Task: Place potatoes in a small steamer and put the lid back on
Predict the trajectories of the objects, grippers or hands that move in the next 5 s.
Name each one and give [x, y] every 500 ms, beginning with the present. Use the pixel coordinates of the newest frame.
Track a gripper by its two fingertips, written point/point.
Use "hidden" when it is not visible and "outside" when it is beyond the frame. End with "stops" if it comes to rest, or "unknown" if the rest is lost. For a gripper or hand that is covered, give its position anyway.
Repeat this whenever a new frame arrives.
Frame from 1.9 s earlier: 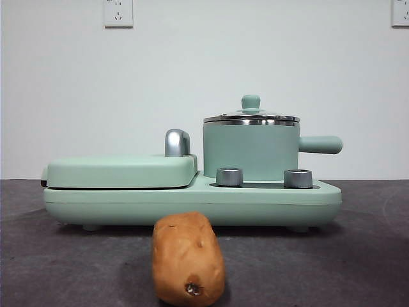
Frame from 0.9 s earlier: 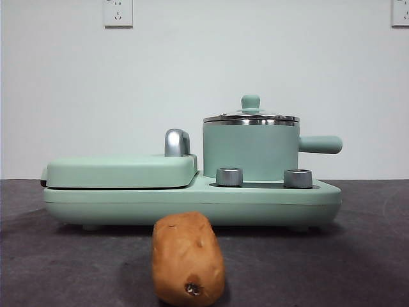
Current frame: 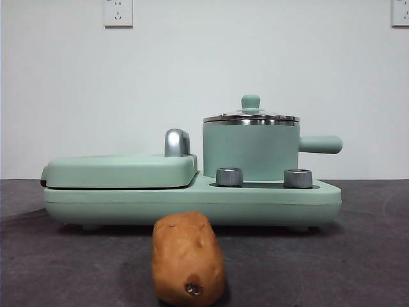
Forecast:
glass lid with green knob: [251, 113] [251, 113] [251, 113] [251, 113] [251, 113] [251, 113] [251, 113] [252, 112] [233, 65] [184, 24] [128, 15]
left gripper: outside outside [104, 15]/[133, 0] [156, 32]/[193, 6] [204, 59]/[245, 33] [231, 99]/[274, 86] [240, 110]/[269, 104] [243, 107]/[262, 104] [224, 55]/[243, 52] [176, 11]/[194, 9] [123, 2]/[140, 2]
right gripper: outside outside outside outside outside outside outside outside outside [275, 0]/[336, 53] [216, 56]/[294, 101]

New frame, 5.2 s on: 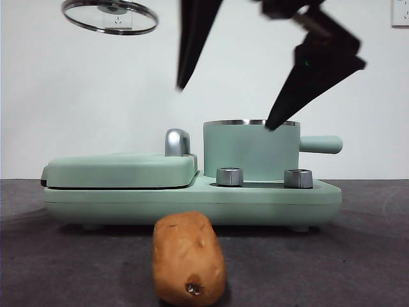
glass lid with green knob: [110, 15] [93, 17] stops
orange-brown potato: [188, 259] [188, 259] [188, 259] [186, 260] [187, 233] [206, 151] [240, 89] [251, 98] [252, 125] [252, 134] hidden
left gripper: [105, 2]/[123, 1] [89, 4]/[106, 2] stops
right gripper: [180, 90]/[268, 130] [139, 182]/[237, 189] [123, 237]/[223, 232] [134, 258]/[211, 247] [153, 230]/[205, 215] [178, 148]/[222, 138] [223, 85]/[255, 82] [237, 95]/[266, 93] [237, 121]/[264, 120] [240, 130]/[264, 129] [237, 123]/[270, 124]

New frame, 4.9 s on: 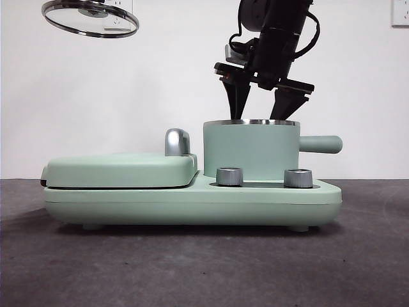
glass lid with green knob: [90, 17] [90, 18] [93, 18] [109, 18] [166, 9] [238, 51] [243, 69] [248, 74] [251, 106] [250, 110] [250, 111]
left gripper: [86, 4]/[104, 3] [86, 4]/[104, 3] [89, 5]/[107, 4] [104, 4]/[122, 3] outside [226, 37]/[246, 33] [233, 57]/[253, 55] [237, 63]/[257, 60] [242, 98]/[261, 96] [241, 103]/[260, 101] [241, 105]/[260, 104]
right gripper: [236, 130]/[268, 130] [242, 71]/[283, 79] [284, 0]/[322, 7] outside outside outside outside outside outside outside outside

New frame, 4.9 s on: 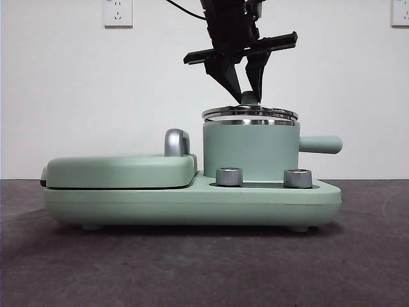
left gripper: [241, 104]/[260, 103] [243, 108]/[262, 107] [235, 108]/[273, 106] outside outside outside outside outside outside outside outside

